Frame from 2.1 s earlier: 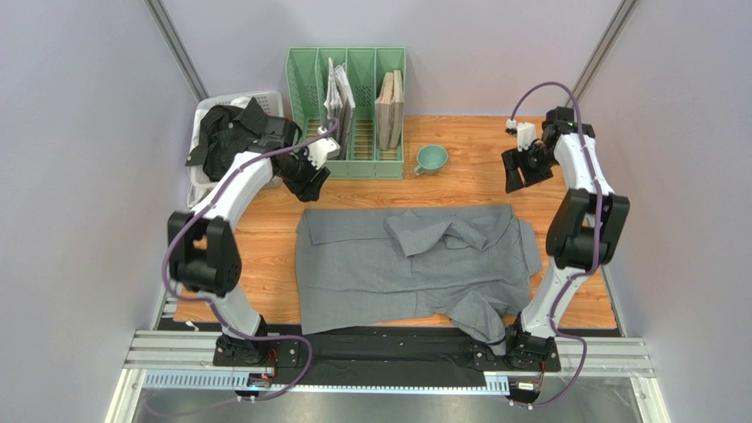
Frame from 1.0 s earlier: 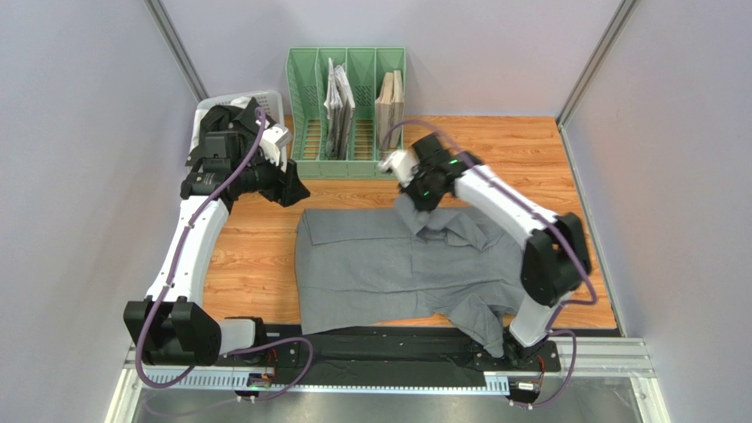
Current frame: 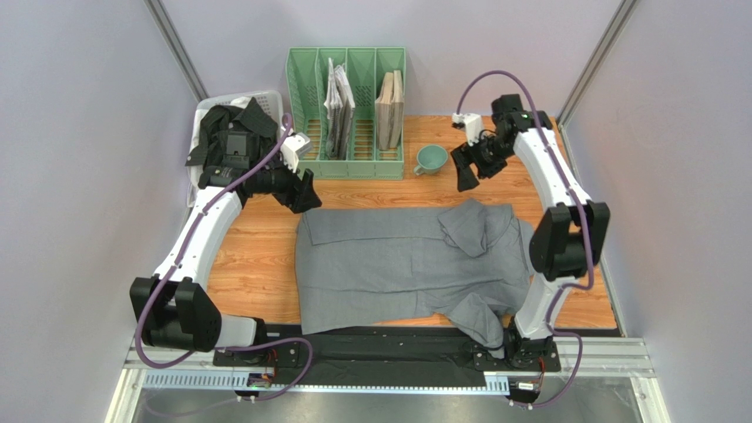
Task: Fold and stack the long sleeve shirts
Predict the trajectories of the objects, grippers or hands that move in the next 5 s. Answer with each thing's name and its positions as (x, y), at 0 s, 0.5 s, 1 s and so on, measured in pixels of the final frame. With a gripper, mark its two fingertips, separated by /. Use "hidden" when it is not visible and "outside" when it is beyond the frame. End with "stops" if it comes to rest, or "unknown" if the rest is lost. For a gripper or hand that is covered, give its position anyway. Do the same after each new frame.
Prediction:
robot's left gripper: (306, 189)/(321, 203) (303, 181)/(321, 201) (301, 165)/(320, 190) (380, 164)/(388, 195) (423, 193)/(430, 223) (433, 233)/(433, 233) (430, 201)/(430, 201) (429, 178)/(429, 178) (414, 179)/(414, 179) (411, 179)/(411, 179) (409, 182)/(409, 182)
robot's right gripper: (462, 190)/(479, 178) (463, 209)/(473, 203) (465, 191)/(465, 191) (463, 191)/(463, 191) (458, 210)/(458, 210) (453, 228)/(453, 228) (459, 232)/(483, 200) (435, 215)/(460, 188) (430, 214)/(457, 184) (395, 228)/(420, 196) (426, 190)/(426, 190)

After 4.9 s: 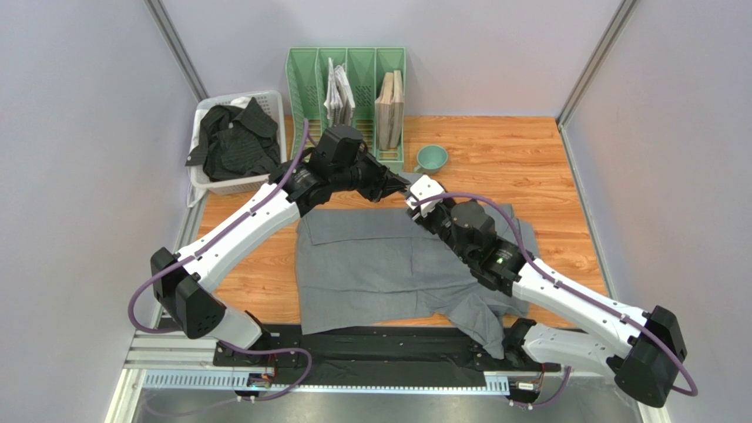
robot's left gripper: (409, 182)/(409, 182) (358, 166)/(380, 156) (392, 185)/(391, 231) (421, 203)/(414, 245) (426, 225)/(426, 225) (428, 196)/(428, 196) (427, 179)/(427, 179) (407, 187)/(419, 191) (403, 195)/(417, 233) (425, 190)/(439, 228) (435, 152)/(435, 152)
robot's right gripper: (415, 201)/(425, 192) (444, 199)/(444, 199) (428, 232)/(428, 232) (426, 234)/(426, 233) (425, 242)/(425, 235) (437, 244)/(454, 214) (437, 222)/(457, 197) (447, 196)/(447, 196) (439, 198)/(439, 198) (439, 201)/(439, 201) (454, 205)/(471, 193)

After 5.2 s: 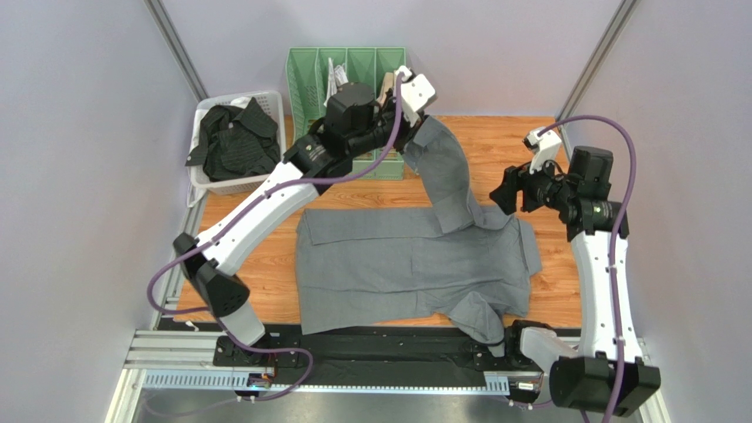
robot's left gripper: (430, 120)/(430, 120) (393, 128)/(393, 128) (391, 127)/(391, 127) (396, 127)/(396, 127) (393, 175)/(403, 196) (438, 220)/(440, 240) (456, 213)/(457, 233) (454, 226)/(454, 229) (451, 222)/(453, 240) (450, 233)/(450, 233) (444, 231)/(444, 236)
robot's right gripper: (489, 196)/(512, 185) (489, 230)/(499, 221) (479, 228)/(488, 218) (486, 216)/(486, 216) (486, 210)/(487, 210) (488, 224)/(496, 219) (493, 225)/(494, 224) (495, 226)/(495, 226) (495, 225)/(495, 225) (497, 225)/(497, 225) (498, 230)/(505, 225)

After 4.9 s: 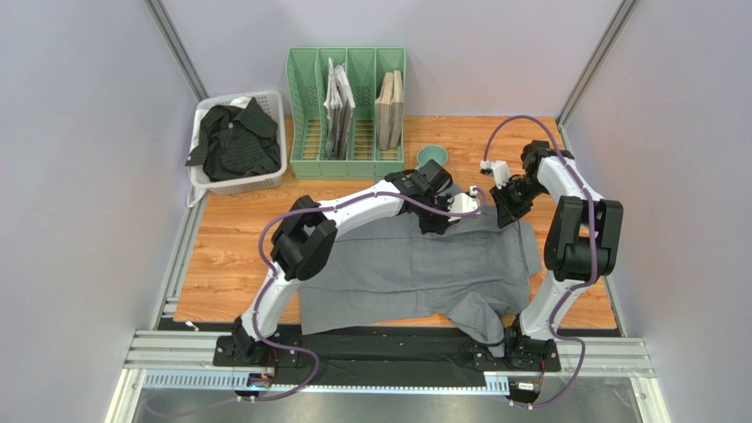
robot's left gripper: (444, 234)/(444, 234) (401, 199)/(405, 212) (353, 190)/(365, 203) (333, 180)/(352, 197) (333, 174)/(354, 203) (377, 167)/(396, 199) (401, 184)/(407, 197) (404, 223)/(404, 223) (431, 283)/(431, 283) (429, 228)/(429, 228) (428, 215)/(428, 215)
robot's right gripper: (500, 227)/(501, 226) (488, 221)/(501, 212) (411, 195)/(428, 182) (398, 194)/(406, 195) (409, 181)/(409, 181) (411, 184)/(411, 184) (416, 191)/(416, 191) (461, 206)/(466, 208) (493, 198)/(505, 195) (494, 217)/(496, 216) (497, 208)/(501, 207)

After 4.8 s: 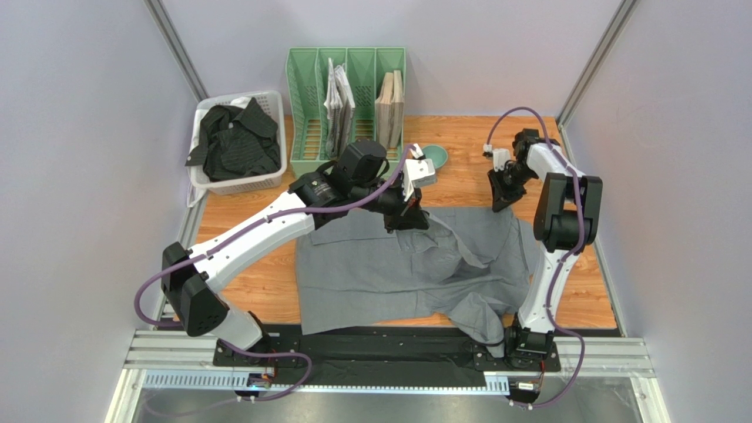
grey long sleeve shirt: (416, 268) (418, 263) (418, 263) (418, 264) (418, 264) (418, 252) stops
robot's left gripper: (430, 226)/(430, 226) (381, 211)/(381, 211) (350, 224)/(350, 224) (322, 233)/(329, 232) (334, 234)/(342, 238) (317, 223)/(323, 226) (332, 243)/(338, 259) (325, 290)/(323, 305) (320, 301)/(315, 315) (316, 303)/(316, 303) (308, 297)/(308, 297)
robot's right gripper: (496, 210)/(498, 210) (490, 206)/(505, 201) (482, 230)/(491, 225) (486, 230)/(493, 226) (481, 235)/(487, 231) (471, 226)/(480, 221) (505, 256)/(517, 230) (501, 305)/(502, 289) (500, 290)/(500, 290) (501, 289)/(501, 289) (507, 276)/(507, 276)

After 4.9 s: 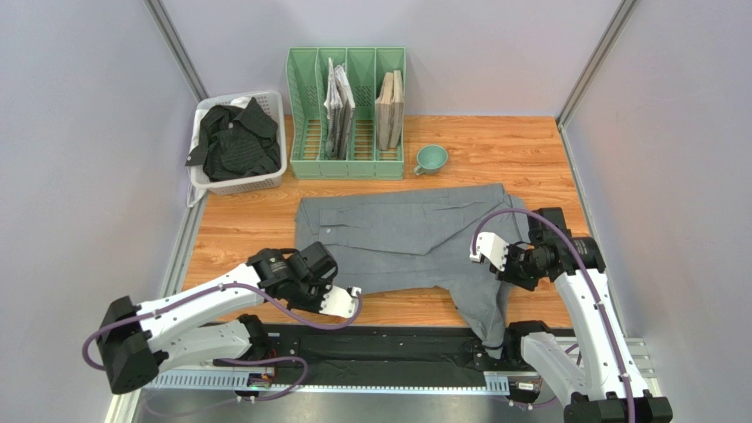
robot's left gripper: (310, 301)/(310, 301) (317, 259)/(317, 259) (318, 238)/(318, 238) (317, 232)/(319, 244) (316, 249)/(318, 260) (311, 257)/(312, 267) (322, 234)/(326, 256) (325, 241)/(330, 262) (324, 244)/(328, 264) (323, 245)/(328, 262) (322, 253)/(327, 268)
robot's right gripper: (506, 279)/(506, 279) (498, 251)/(498, 251) (493, 239)/(494, 237) (512, 251)/(523, 239) (512, 249)/(514, 248) (518, 266)/(519, 265) (506, 265)/(519, 242) (476, 318)/(456, 290) (459, 305)/(459, 305) (457, 237)/(457, 237) (491, 229)/(499, 225)

